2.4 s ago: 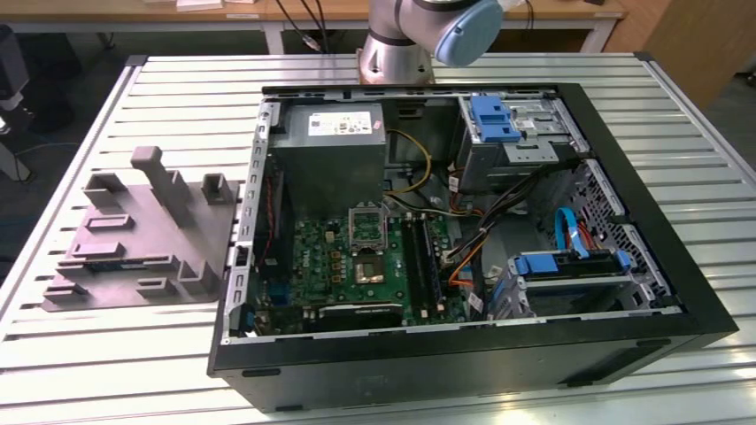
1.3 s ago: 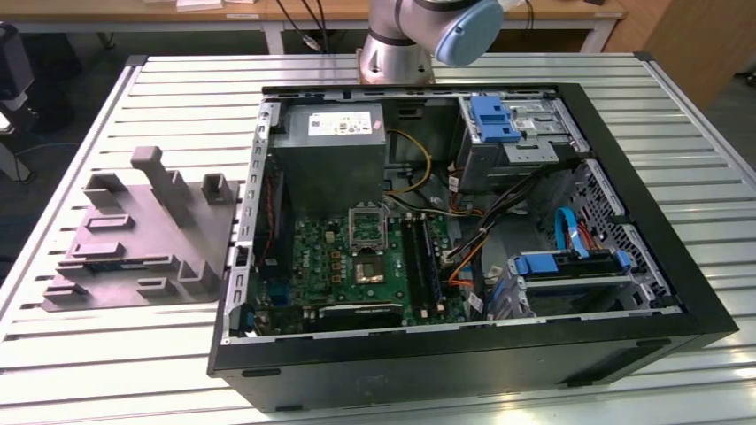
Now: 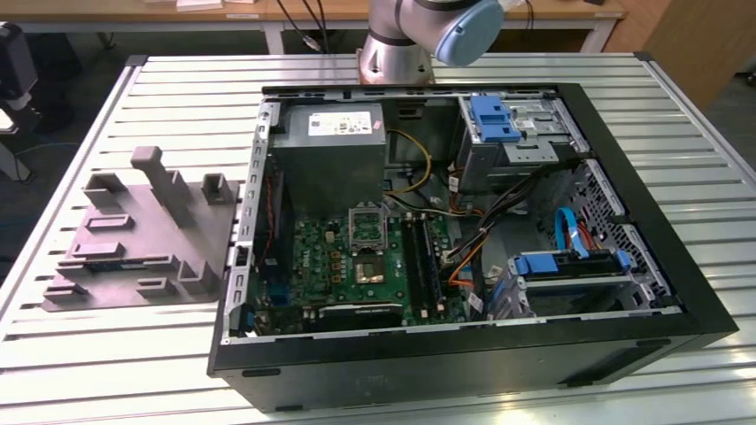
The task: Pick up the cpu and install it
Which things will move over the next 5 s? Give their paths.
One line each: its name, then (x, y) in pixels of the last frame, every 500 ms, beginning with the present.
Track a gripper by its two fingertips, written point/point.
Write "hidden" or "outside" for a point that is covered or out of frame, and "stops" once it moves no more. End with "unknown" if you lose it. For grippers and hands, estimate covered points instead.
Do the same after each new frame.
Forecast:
square silver CPU: (1, 120) (2, 120) (3, 120) (4, 120) (6, 120) (8, 120) (11, 120) stops
gripper: (34, 135)/outside (36, 135)/outside (36, 135)/outside (38, 135)/outside (39, 135)/outside (46, 135)/(7, 135) stops

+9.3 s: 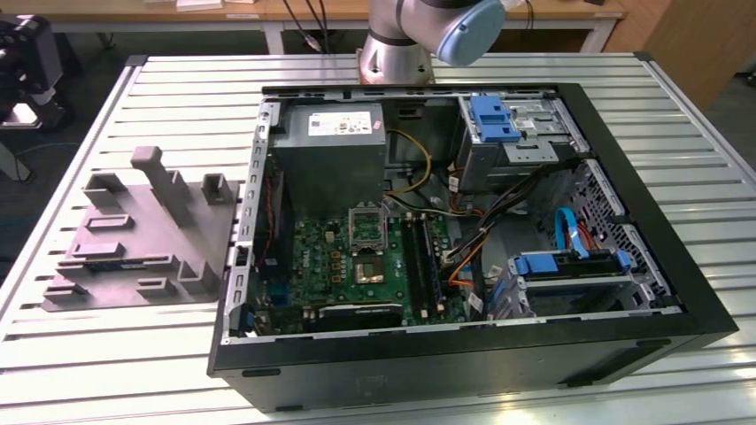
square silver CPU: (24, 114) (26, 114) (27, 114) (29, 114) (30, 114) (32, 114) (33, 114) (35, 114) stops
gripper: (56, 130)/(17, 130) (59, 130)/(20, 130) (61, 130)/(22, 130) (62, 130)/(23, 130) (63, 130)/(24, 130) (65, 130)/(26, 130) (66, 130)/(27, 130) stops

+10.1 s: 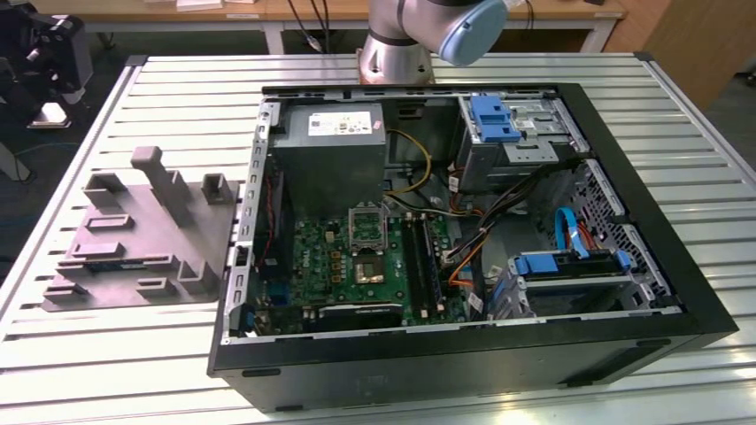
square silver CPU: (52, 114) (53, 114) (54, 114) (57, 114) (59, 114) (61, 114) (63, 114) stops
gripper: (84, 129)/(45, 129) (85, 129)/(46, 129) (86, 129)/(47, 129) (88, 129)/(49, 129) (90, 128)/(51, 129) (92, 128)/(53, 129) (94, 128)/(55, 129) stops

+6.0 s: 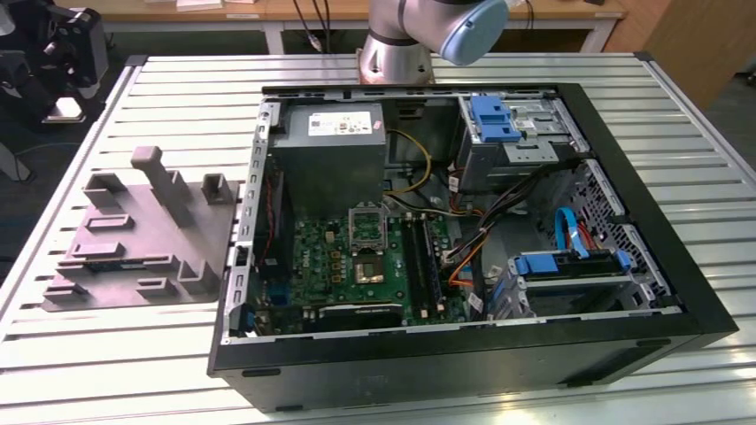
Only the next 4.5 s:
square silver CPU: (66, 109) (71, 108) (76, 108) (81, 108) (85, 107) (89, 107) (92, 107) (96, 107) stops
gripper: (98, 123)/(59, 124) (101, 123)/(61, 123) (106, 123)/(67, 123) (112, 123)/(73, 123) (116, 123)/(77, 123) (120, 122)/(81, 123) (123, 122)/(84, 123) (126, 122)/(87, 122) stops

